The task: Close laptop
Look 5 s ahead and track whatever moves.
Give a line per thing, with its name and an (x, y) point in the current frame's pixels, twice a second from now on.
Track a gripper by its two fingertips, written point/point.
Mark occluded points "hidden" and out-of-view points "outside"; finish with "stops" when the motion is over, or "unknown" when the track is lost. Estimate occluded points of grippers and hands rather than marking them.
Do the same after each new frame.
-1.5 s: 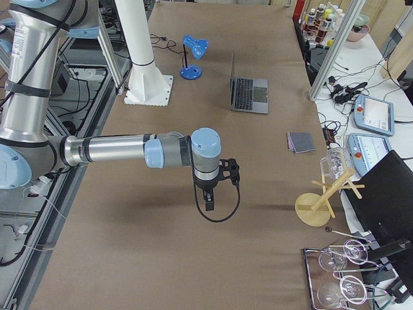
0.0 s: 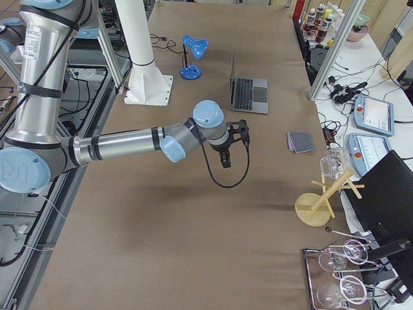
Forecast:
robot's left gripper: outside/(242, 2) (241, 17)/(236, 17) (234, 33)/(232, 32) (226, 45)/(226, 45) (222, 54)/(222, 54) (222, 55)/(222, 55) (224, 54)/(224, 54) (229, 53)/(229, 53) (235, 53)/(235, 53) (239, 53)/(239, 53) (244, 56)/(244, 56)
robot's right gripper: (225, 145)/(229, 165) (220, 121)/(222, 136) (218, 106)/(218, 107) (215, 89)/(215, 89) (213, 79)/(213, 79) (218, 77)/(218, 77) (223, 79)/(223, 79) (225, 80)/(225, 80) (230, 82)/(230, 82) (237, 84)/(237, 84) (241, 88)/(241, 88)

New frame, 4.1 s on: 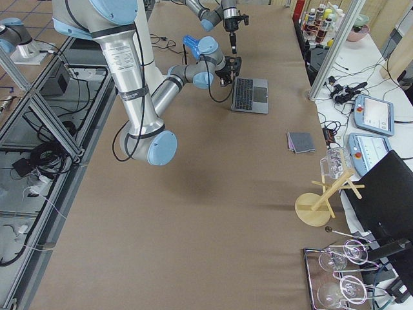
robot's left gripper: (236, 53)/(236, 53) (240, 53)/(240, 53) (245, 56)/(245, 56) (254, 59)/(254, 59) (261, 66)/(261, 66) (263, 71)/(263, 71) (262, 74)/(262, 74) (260, 72)/(260, 72) (255, 57)/(255, 58) (256, 28)/(253, 33) (255, 9)/(250, 16)
robot's right gripper: (232, 82)/(232, 82) (238, 85)/(238, 85) (243, 90)/(243, 90) (247, 96)/(247, 96) (250, 101)/(250, 101) (253, 107)/(253, 107) (253, 109)/(253, 109) (256, 106)/(256, 106) (257, 110)/(257, 110) (258, 119)/(257, 128) (245, 142)/(247, 157)

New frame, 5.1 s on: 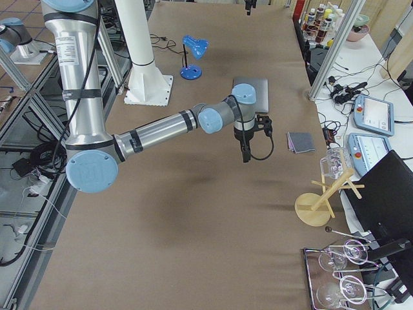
robot's left gripper: (254, 8)/(249, 14) outside/(244, 2) outside/(238, 1) outside outside stops
robot's right gripper: (242, 146)/(245, 162) (217, 187)/(221, 206) (204, 203)/(205, 224) (197, 199)/(198, 221) stops

